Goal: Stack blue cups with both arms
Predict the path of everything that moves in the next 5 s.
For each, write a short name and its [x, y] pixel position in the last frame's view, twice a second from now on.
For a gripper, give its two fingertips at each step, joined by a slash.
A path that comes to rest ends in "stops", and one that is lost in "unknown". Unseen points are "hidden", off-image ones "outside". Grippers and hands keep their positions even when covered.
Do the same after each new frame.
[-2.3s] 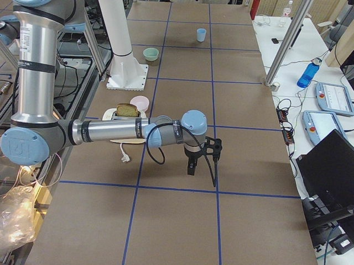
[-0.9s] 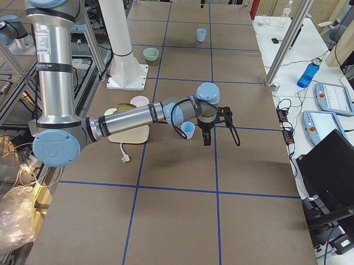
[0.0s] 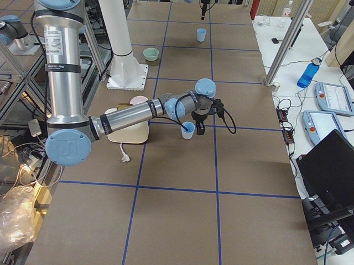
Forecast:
light blue cup: [201, 35] [201, 35] [201, 35] [201, 35] [201, 35] [200, 37] [201, 39] [201, 43] [197, 52] [194, 58] [192, 60]
robot's left gripper: [203, 16]/[201, 20] [201, 21]/[200, 25] [201, 25]/[200, 28] [201, 27]/[200, 30] [200, 30]/[199, 32] [199, 31]/[199, 31] [202, 31]/[202, 31] [198, 40]/[199, 40] [195, 49]/[195, 49] [192, 54]/[192, 54] [190, 56]/[190, 56]
robot's right gripper: [195, 120]/[198, 133] [194, 123]/[198, 137] [194, 123]/[198, 137] [192, 122]/[197, 135] [192, 121]/[196, 134] [192, 121]/[196, 134] [192, 121]/[196, 135] [190, 122]/[194, 135] [188, 123]/[192, 136] [185, 125]/[189, 138] [186, 126]/[190, 138]

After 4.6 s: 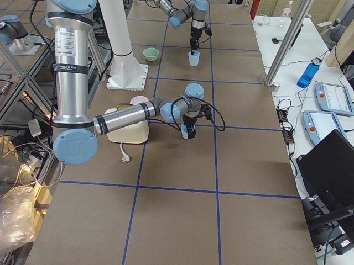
light blue cup: [194, 59] [192, 60] [191, 62] [190, 64] [190, 65] [190, 66] [191, 68] [193, 70] [194, 73] stops
light blue cup: [188, 130] [188, 130] [188, 130] [188, 130] [189, 129] [189, 129] [193, 122] [199, 110] [205, 97] [206, 89] [206, 82]
robot's left gripper: [191, 54]/[191, 55] [190, 57]/[190, 57] [188, 59]/[188, 59] [187, 61]/[187, 61] [187, 61]/[187, 62] [187, 62]/[187, 62] [189, 64]/[189, 64] [191, 67]/[191, 67] [192, 69]/[192, 69] stops
robot's right gripper: [185, 126]/[189, 138] [186, 126]/[190, 138] [188, 127]/[192, 138] [189, 130]/[191, 137] [189, 132]/[191, 136] [191, 133]/[191, 133] [196, 127]/[196, 127] [206, 109]/[206, 109] [208, 99]/[209, 99] [209, 90]/[209, 91] [208, 84]/[208, 84]

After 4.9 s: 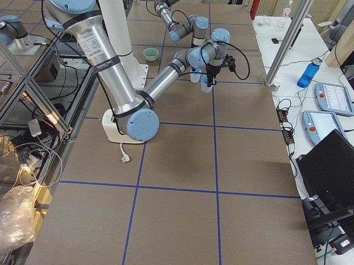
light blue cup: [206, 84] [204, 76] [202, 68] [200, 64] [195, 65] [195, 66] [196, 67] [196, 70] [195, 73] stops
robot's left gripper: [192, 70]/[193, 71] [196, 63]/[198, 66] [202, 51]/[203, 54] [208, 40]/[208, 43] [209, 36]/[208, 39] [209, 36]/[208, 38] [209, 36]/[208, 38] [209, 36]/[208, 38] [209, 35]/[208, 38] [212, 31]/[211, 33] [216, 16]/[214, 19]
robot's right gripper: [209, 86]/[209, 86] [206, 77]/[207, 77] [203, 68]/[204, 68] [200, 67]/[200, 67] [196, 67]/[196, 68] [195, 68]/[195, 68] [197, 69]/[197, 69] [197, 69]/[197, 69] [199, 66]/[200, 71] [206, 62]/[208, 73] [220, 74]/[221, 86]

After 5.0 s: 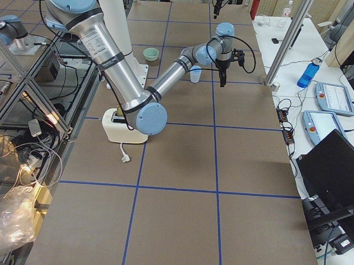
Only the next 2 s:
robot's left gripper: [216, 16]/[214, 19] [216, 4]/[213, 8] outside/[205, 1] outside/[198, 1] outside
robot's right gripper: [220, 74]/[221, 86] [227, 101]/[229, 114] [220, 133]/[221, 149] [204, 151]/[202, 170] [198, 158]/[196, 176]

